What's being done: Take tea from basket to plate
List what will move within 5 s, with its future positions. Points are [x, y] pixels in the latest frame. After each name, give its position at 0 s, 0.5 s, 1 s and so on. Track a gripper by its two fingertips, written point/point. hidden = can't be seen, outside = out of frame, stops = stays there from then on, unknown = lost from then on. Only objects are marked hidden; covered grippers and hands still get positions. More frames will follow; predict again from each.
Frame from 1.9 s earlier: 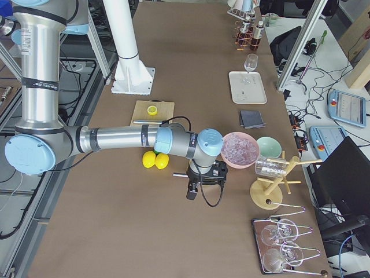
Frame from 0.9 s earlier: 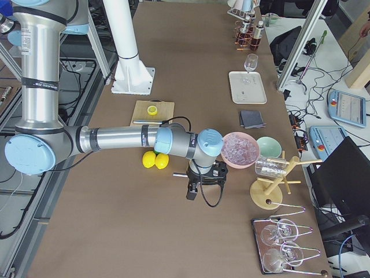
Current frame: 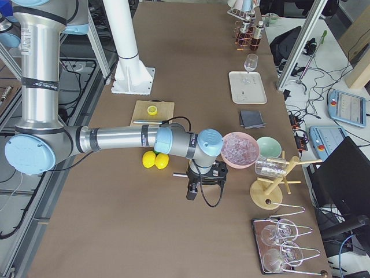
robot's left gripper: outside outside outside outside outside outside outside outside outside [258, 2]/[247, 3] [255, 6]/[249, 7]

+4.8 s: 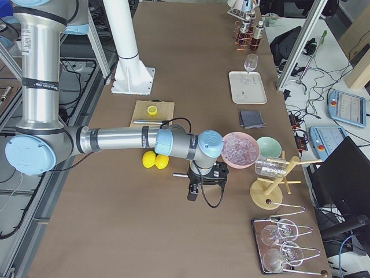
copper wire basket: [247, 34] [246, 29] [244, 24] [234, 23] [222, 22] [210, 21] [206, 34] [203, 47] [199, 58] [194, 64] [189, 70]
tea bottle with white cap: [257, 36] [255, 31] [254, 26] [244, 25] [232, 25] [220, 25] [217, 39] [213, 53] [210, 64] [205, 69] [200, 75]
tea bottle with white cap: [244, 31] [242, 26] [241, 20] [230, 19] [218, 18] [206, 17] [202, 31] [198, 45] [194, 57] [189, 62] [184, 68]
tea bottle with white cap: [250, 27] [249, 22] [248, 17] [238, 16] [225, 15] [213, 14] [211, 26] [209, 39] [205, 50] [200, 55] [194, 60]
robot's left gripper: [256, 5]/[247, 6] [256, 4]/[253, 5] outside outside outside outside [216, 11]/[213, 12] [213, 26]/[209, 26] [206, 32]/[203, 32] [198, 40]/[195, 40] [195, 44]/[191, 43]
robot's right gripper: [192, 178]/[190, 197] [192, 178]/[190, 197] [191, 178]/[190, 197] [191, 178]/[190, 197] [191, 178]/[190, 197] [191, 178]/[190, 198] [191, 178]/[190, 198] [191, 178]/[190, 197] [192, 178]/[190, 197] [197, 172]/[197, 191] [218, 139]/[216, 154]

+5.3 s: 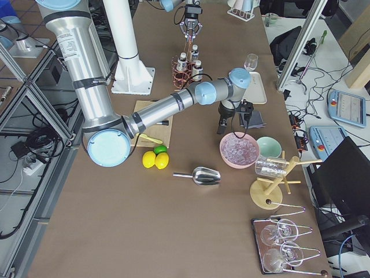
copper wire basket: [187, 71] [187, 71] [187, 71] [187, 71] [187, 71] [187, 71] [188, 71] [188, 71] [188, 71] [190, 68] [192, 64]
tea bottle with white cap: [197, 76] [196, 76] [196, 76] [196, 76] [196, 76] [196, 76] [199, 73] [204, 67] [208, 62] [213, 66] [219, 74]
tea bottle with white cap: [182, 69] [182, 69] [182, 69] [182, 69] [182, 69] [182, 69] hidden hidden hidden hidden [186, 60]
tea bottle with white cap: [194, 61] [194, 62] hidden hidden hidden [194, 62] [194, 62] [195, 62] [195, 61] [196, 59] [199, 55]
robot's left gripper: [194, 44]/[191, 44] [194, 44]/[190, 44] [194, 44]/[191, 44] [194, 44]/[191, 44] [194, 44]/[191, 44] [194, 44]/[191, 44] [194, 44]/[191, 44] [194, 44]/[191, 44] [194, 44]/[191, 44] [194, 40]/[191, 40] [198, 30]/[194, 30]
robot's right gripper: [221, 120]/[219, 134] [217, 97]/[212, 111] [212, 73]/[205, 83] [210, 60]/[202, 69] [205, 59]/[198, 66] [201, 59]/[195, 66] [198, 61]/[195, 65] [201, 58]/[198, 61] [208, 45]/[204, 49] [212, 53]/[209, 57] [223, 60]/[220, 64]

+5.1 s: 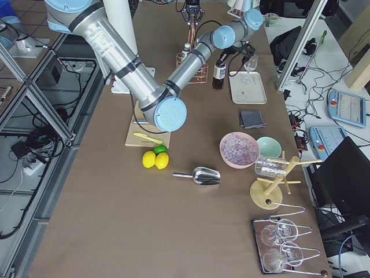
copper wire basket: [192, 63] [205, 44] [219, 29] [233, 16] [237, 14] [239, 15] [241, 17] [242, 21] [243, 27] [243, 29] [243, 31]
tea bottle with white cap: [219, 75] [234, 78] [242, 82] [249, 85] stops
tea bottle with white cap: [186, 60] [199, 41] [214, 27] [228, 14] [232, 14] [235, 16] [237, 18] [238, 21] [238, 24] [238, 26] [238, 28]
tea bottle with white cap: [199, 55] [210, 36] [224, 23] [236, 10] [241, 9] [244, 11] [246, 13] [248, 17] [249, 21] [249, 23] [249, 25]
robot's left gripper: [198, 28]/[195, 29] [213, 10]/[209, 11] outside outside outside outside outside outside outside outside outside
robot's right gripper: [225, 60]/[222, 64] [240, 66]/[237, 70] [246, 69]/[245, 73] [249, 71]/[248, 76] [249, 71]/[249, 75] [248, 71]/[249, 76] [250, 64]/[250, 75] [240, 74]/[243, 86] [224, 100]/[227, 114] [210, 131]/[216, 147] [194, 157]/[201, 175]

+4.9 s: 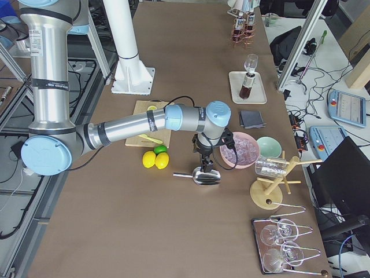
robot's right gripper: [195, 152]/[202, 170] [187, 177]/[194, 195] [188, 179]/[195, 198] [189, 178]/[196, 196] [193, 177]/[201, 195] [194, 178]/[202, 196] [193, 179]/[201, 197] [192, 182]/[199, 200] [188, 187]/[195, 205] stops

